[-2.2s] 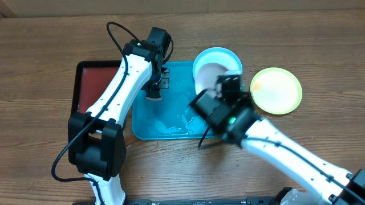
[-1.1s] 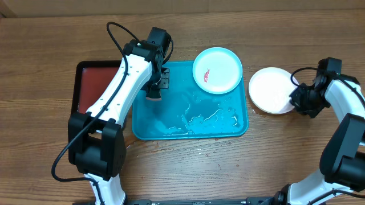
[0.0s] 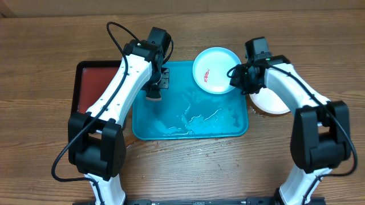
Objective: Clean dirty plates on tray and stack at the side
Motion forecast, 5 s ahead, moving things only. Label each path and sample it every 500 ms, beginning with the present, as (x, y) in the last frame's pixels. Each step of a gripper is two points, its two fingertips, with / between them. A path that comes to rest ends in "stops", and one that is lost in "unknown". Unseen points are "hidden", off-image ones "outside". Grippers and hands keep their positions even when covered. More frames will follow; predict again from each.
light blue plate: (217, 71) (203, 81) (191, 97) (191, 97) (188, 95) (182, 95) (176, 98) (175, 99) (175, 99) (174, 101) (173, 102)
green and pink sponge: (153, 92) (153, 92) (153, 92) (153, 92) (157, 90) (160, 93) (163, 103) (168, 100) (168, 104) (163, 110) (159, 110)
robot's left gripper: (154, 87)/(154, 87) (154, 87)/(154, 87) (154, 87)/(154, 87) (154, 87)/(154, 87) (155, 85)/(155, 85) (162, 87)/(162, 87) (162, 102)/(162, 102) (176, 99)/(176, 99) (160, 100)/(160, 100) (177, 91)/(177, 91) (155, 103)/(155, 103)
robot's right gripper: (231, 83)/(240, 86) (218, 99)/(222, 100) (204, 114)/(213, 114) (207, 93)/(219, 90) (211, 89)/(211, 89) (203, 101)/(203, 101) (199, 103)/(199, 103) stops

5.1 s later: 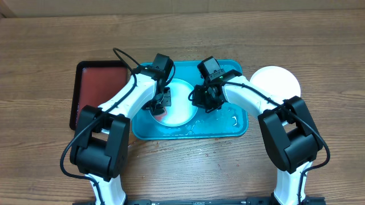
light blue plate: (173, 102) (173, 102) (175, 103) (193, 107) (217, 82) (223, 65) (225, 60) (220, 65) (213, 79) (210, 93) (254, 80)
green and pink sponge: (159, 110) (162, 101) (152, 88) (153, 78) (158, 92) (160, 95) stops
robot's left gripper: (157, 106)/(157, 106) (171, 87)/(171, 87) (148, 82)/(148, 82) (152, 73)/(153, 73) (158, 88)/(159, 88) stops
robot's right gripper: (197, 105)/(197, 105) (197, 105)/(197, 105) (197, 106)/(197, 106) (220, 108)/(220, 108) (250, 87)/(250, 87) (254, 77)/(254, 77) (257, 74)/(257, 74) (253, 78)/(253, 78) (248, 85)/(248, 85) (231, 98)/(231, 98) (271, 92)/(271, 92)

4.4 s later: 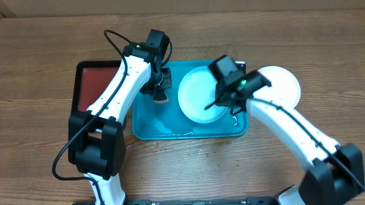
light blue plate: (204, 95) (248, 81) (283, 76) (277, 84) (274, 89) stops
green and pink sponge: (160, 95) (160, 95) (159, 95) (158, 95) (141, 92) (99, 84) (103, 97) (106, 104) stops
robot's left gripper: (160, 89)/(160, 89) (160, 89)/(160, 89) (160, 89)/(160, 89) (160, 89)/(160, 89) (149, 80)/(149, 80) (97, 79)/(97, 79) (103, 100)/(103, 100) (92, 96)/(109, 90) (65, 49)/(100, 40) stops
robot's right gripper: (232, 97)/(232, 97) (262, 93)/(262, 93) (305, 97)/(305, 97) (294, 107)/(294, 107) (285, 100)/(295, 109) (258, 85)/(272, 94) (231, 90)/(248, 94) (235, 90)/(251, 93) (261, 70)/(295, 74) (274, 93)/(308, 93) (283, 78)/(321, 74)

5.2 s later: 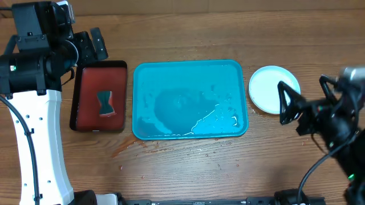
robot's left gripper: (68, 50)/(102, 41) (68, 50)/(102, 41) (68, 50)/(102, 41) (68, 50)/(102, 41) (68, 50)/(102, 41) (65, 67)/(101, 58) (70, 121)/(108, 114) (77, 121)/(114, 117) (92, 115)/(128, 118) (100, 113)/(134, 118) (106, 118)/(137, 123)
robot's right gripper: (282, 88)/(321, 81) (261, 116)/(292, 107) (250, 122)/(278, 113) stops

